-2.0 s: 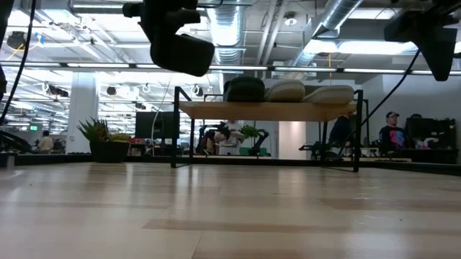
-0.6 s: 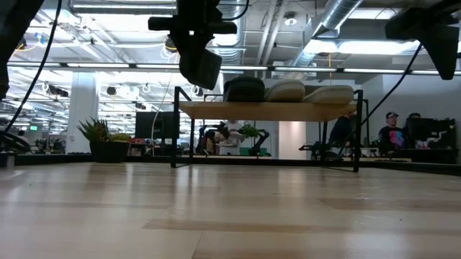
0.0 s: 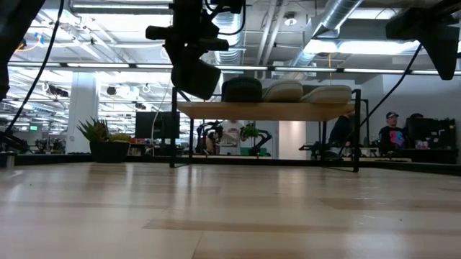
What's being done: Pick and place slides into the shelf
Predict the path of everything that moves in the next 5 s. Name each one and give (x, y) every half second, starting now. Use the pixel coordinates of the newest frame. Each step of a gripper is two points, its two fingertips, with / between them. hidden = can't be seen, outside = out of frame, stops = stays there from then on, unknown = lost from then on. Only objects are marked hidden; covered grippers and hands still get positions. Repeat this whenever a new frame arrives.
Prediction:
robot's left gripper: (179, 80)/(182, 81) (176, 83)/(181, 84) (176, 84)/(180, 85) (173, 82)/(185, 85) (184, 86)/(201, 86) (186, 82)/(202, 81) (181, 58)/(197, 53) outside outside outside outside
robot's right gripper: outside/(451, 78) outside/(448, 79) outside/(448, 79) outside/(448, 79) outside/(448, 79) outside/(448, 79) outside/(447, 79) (362, 26)/(348, 46) outside outside outside

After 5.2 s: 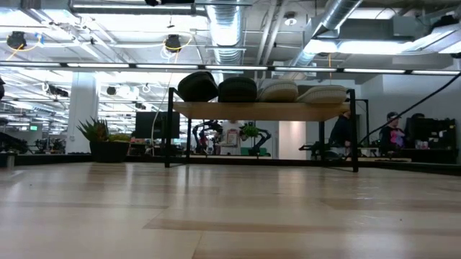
robot's left gripper: outside outside (199, 16)/(199, 16) (197, 63)/(197, 63) (205, 58)/(205, 58) (214, 73)/(214, 73) (216, 69)/(216, 69) (210, 46)/(210, 46) (220, 56)/(220, 56) (219, 43)/(219, 43) outside
robot's right gripper: outside outside outside/(321, 10) (324, 6)/(333, 16) (324, 6)/(334, 17) (324, 6)/(334, 17) (324, 6)/(334, 17) (326, 10)/(336, 19) (331, 18)/(341, 26) (344, 49)/(354, 55) (337, 60)/(346, 63)

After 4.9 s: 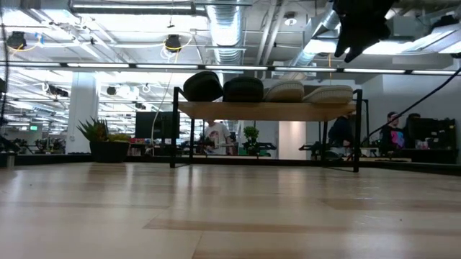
robot's right gripper: (336, 57)/(345, 62) (340, 58)/(341, 58) (340, 37)/(340, 37) (330, 74)/(330, 74) (323, 93)/(323, 93) (337, 92)/(337, 92) (337, 80)/(337, 80) (299, 56)/(299, 56) (276, 75)/(276, 75) (278, 84)/(278, 84) (287, 87)/(287, 87)

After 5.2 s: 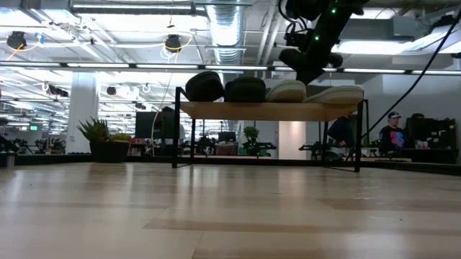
robot's right gripper: (296, 90)/(296, 90) (295, 86)/(295, 86) (287, 84)/(287, 84) (284, 87)/(284, 87) (297, 89)/(297, 89) (291, 76)/(291, 76) (274, 55)/(274, 55) (277, 67)/(277, 67) (262, 71)/(262, 71) (267, 79)/(267, 79) (267, 79)/(267, 79)

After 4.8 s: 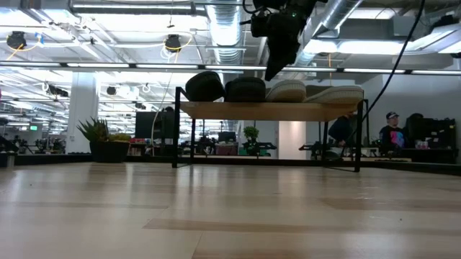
robot's right gripper: (267, 79)/(267, 79) (265, 78)/(265, 78) (265, 78)/(265, 78) (267, 83)/(267, 83) (274, 87)/(274, 87) (279, 89)/(279, 89) (261, 48)/(261, 48) (251, 70)/(251, 70) (247, 87)/(247, 87) (252, 90)/(252, 90) (257, 94)/(257, 94)

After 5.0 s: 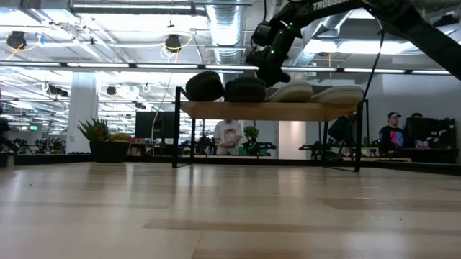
cream slide sandal: (334, 95) (334, 95) (334, 94) (336, 94) (336, 94) (336, 94) (336, 94) (337, 94) (341, 93) stops
robot's right gripper: (257, 94)/(257, 94) (254, 101)/(254, 101) (253, 113)/(253, 113) (264, 110)/(264, 110) (250, 92)/(250, 92) (235, 83)/(235, 83) (242, 87)/(242, 87) (243, 98)/(243, 98) (251, 102)/(251, 102) (260, 104)/(260, 104) (261, 90)/(261, 90)

